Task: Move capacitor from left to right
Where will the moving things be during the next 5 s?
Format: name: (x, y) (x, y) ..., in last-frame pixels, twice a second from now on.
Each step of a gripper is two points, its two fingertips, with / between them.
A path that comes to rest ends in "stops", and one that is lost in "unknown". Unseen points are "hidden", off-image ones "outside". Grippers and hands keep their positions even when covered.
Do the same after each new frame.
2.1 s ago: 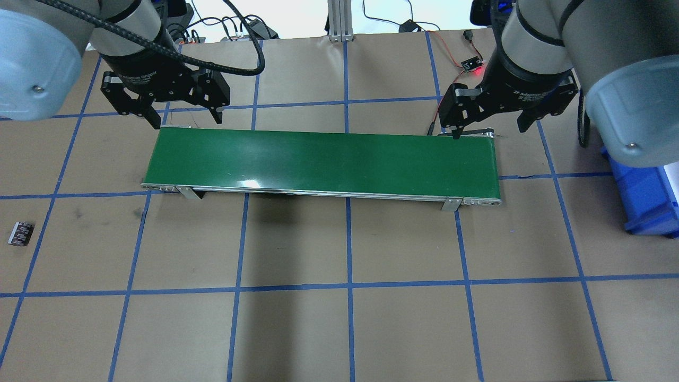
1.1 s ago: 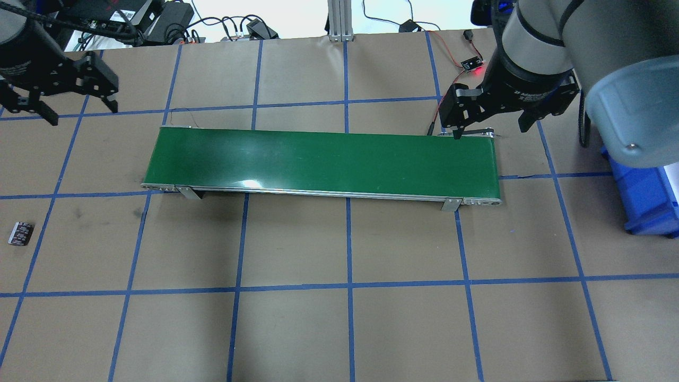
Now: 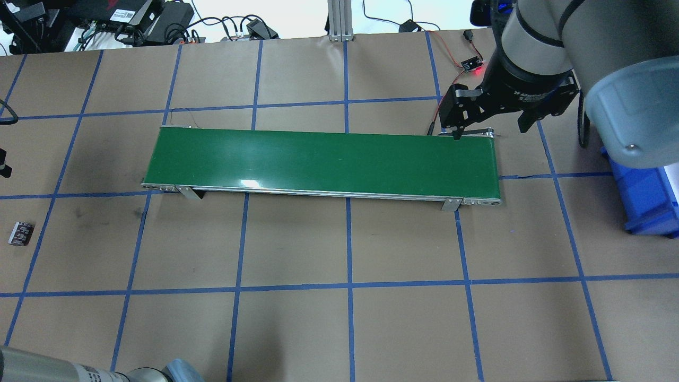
robot's left gripper: outside/(9, 175) outside/(13, 180) outside/(17, 184) outside/(23, 187) outside/(37, 193) outside/(33, 210) outside/(34, 226) outside/(34, 229) (5, 234)/(39, 234) (5, 237)/(33, 237) (14, 239)/(29, 239)

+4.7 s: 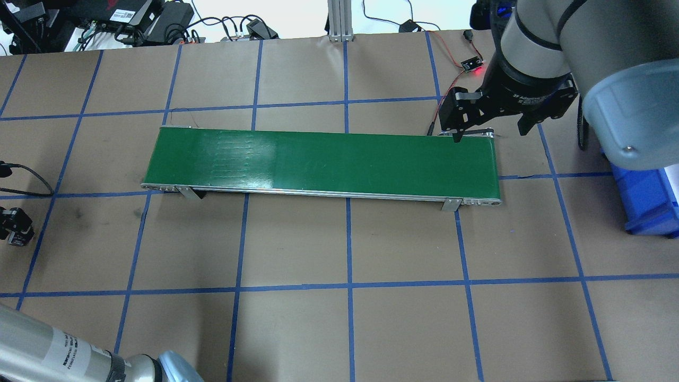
small dark cylindrical capacitor: (21, 233) (16, 229) (12, 222) (50, 172) (127, 139) (153, 136) (177, 135) (182, 146) (185, 152) (194, 155) (213, 154)
robot's left gripper: (6, 237)/(33, 237) (16, 241)/(29, 241) (10, 229)/(22, 228) (45, 175)/(59, 175) (122, 142)/(136, 142) (156, 128)/(170, 129) (173, 137)/(186, 137) (178, 148)/(191, 148) (180, 154)/(193, 153) (176, 157)/(201, 155) (173, 152)/(211, 145)
robot's right gripper: (457, 136)/(517, 130) (467, 131)/(525, 123) (451, 118)/(501, 111) (428, 128)/(472, 124) (438, 144)/(476, 145) (442, 154)/(479, 154) stops

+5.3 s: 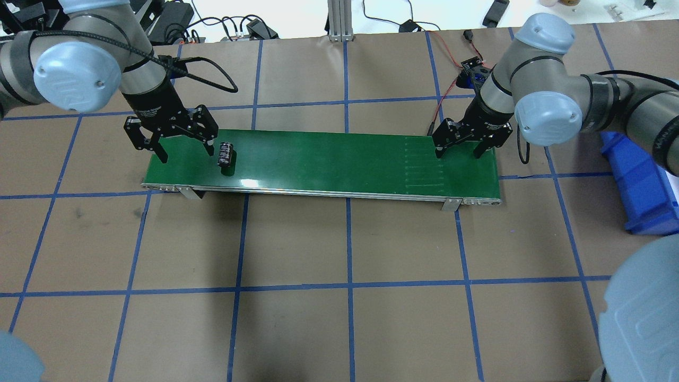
small dark cylindrical capacitor: (226, 154) (251, 155) (265, 156) (287, 156) (302, 157) (321, 158) (340, 158) (360, 159) (379, 159) (397, 160) (415, 161)
robot's left gripper: (169, 161)/(211, 154) (166, 147)/(218, 141) (162, 134)/(216, 128) (150, 126)/(208, 119) (162, 125)/(218, 116) stops

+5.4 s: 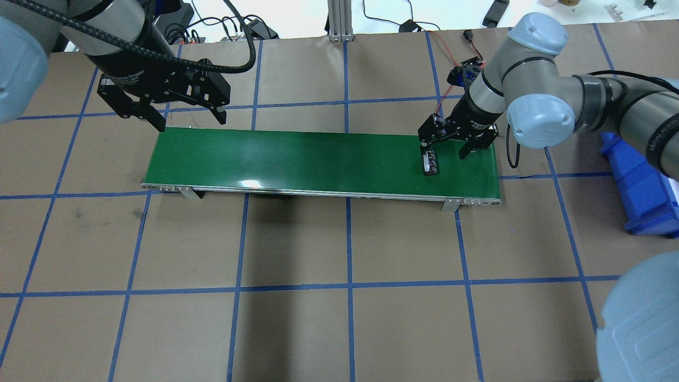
small dark cylindrical capacitor: (430, 162) (448, 165) (472, 161) (512, 139) (589, 122) hidden hidden hidden hidden hidden hidden
robot's right gripper: (423, 150)/(459, 155) (432, 160)/(465, 161) (452, 170)/(466, 170) (476, 146)/(491, 145) (576, 123)/(592, 119) outside outside (673, 151)/outside (647, 127)/outside (544, 118)/(595, 103) (450, 134)/(505, 124)

